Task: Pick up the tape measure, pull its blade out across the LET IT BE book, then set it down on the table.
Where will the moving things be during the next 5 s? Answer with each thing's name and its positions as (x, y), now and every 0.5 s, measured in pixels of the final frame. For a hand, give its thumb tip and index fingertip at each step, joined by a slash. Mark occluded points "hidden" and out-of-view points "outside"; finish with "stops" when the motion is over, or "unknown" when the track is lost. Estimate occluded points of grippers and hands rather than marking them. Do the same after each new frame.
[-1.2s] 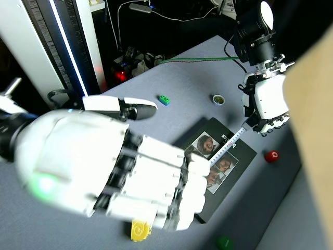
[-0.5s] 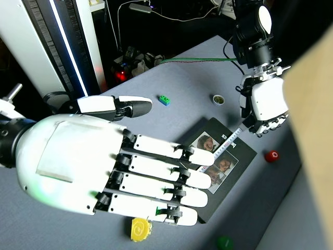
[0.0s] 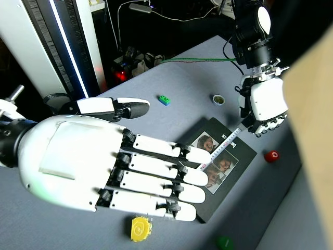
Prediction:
gray tape measure: (248, 121) (246, 123) (250, 118) (239, 104) (228, 99) (218, 95) (213, 96) (209, 100) (210, 103) (212, 105) (210, 108)
left robot hand: (149, 107)/(211, 157) (144, 110)/(202, 157) (141, 111)/(197, 160) (142, 111)/(198, 158) stops
right robot hand: (245, 120)/(252, 129) (243, 121)/(251, 130) (246, 115)/(255, 125) (235, 102)/(244, 111) (225, 97)/(234, 106) (215, 93)/(223, 102) (210, 93)/(218, 102) (205, 97)/(213, 107) (207, 101)/(215, 110) (209, 103)/(217, 112) (204, 107)/(218, 115)

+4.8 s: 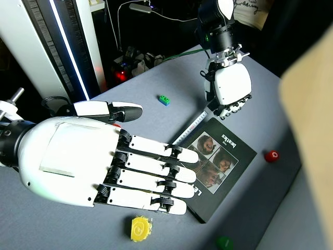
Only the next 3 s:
left robot hand: (142, 111)/(198, 157) (142, 111)/(197, 157) (142, 110)/(193, 157) (142, 109)/(190, 157) (140, 115)/(177, 155) (136, 127)/(155, 151) (134, 135)/(139, 148)
right robot hand: (209, 103)/(217, 112) (202, 110)/(221, 117) (210, 109)/(233, 120) (219, 108)/(246, 122) (218, 109)/(243, 122) (208, 113)/(225, 120) (200, 116)/(213, 118)

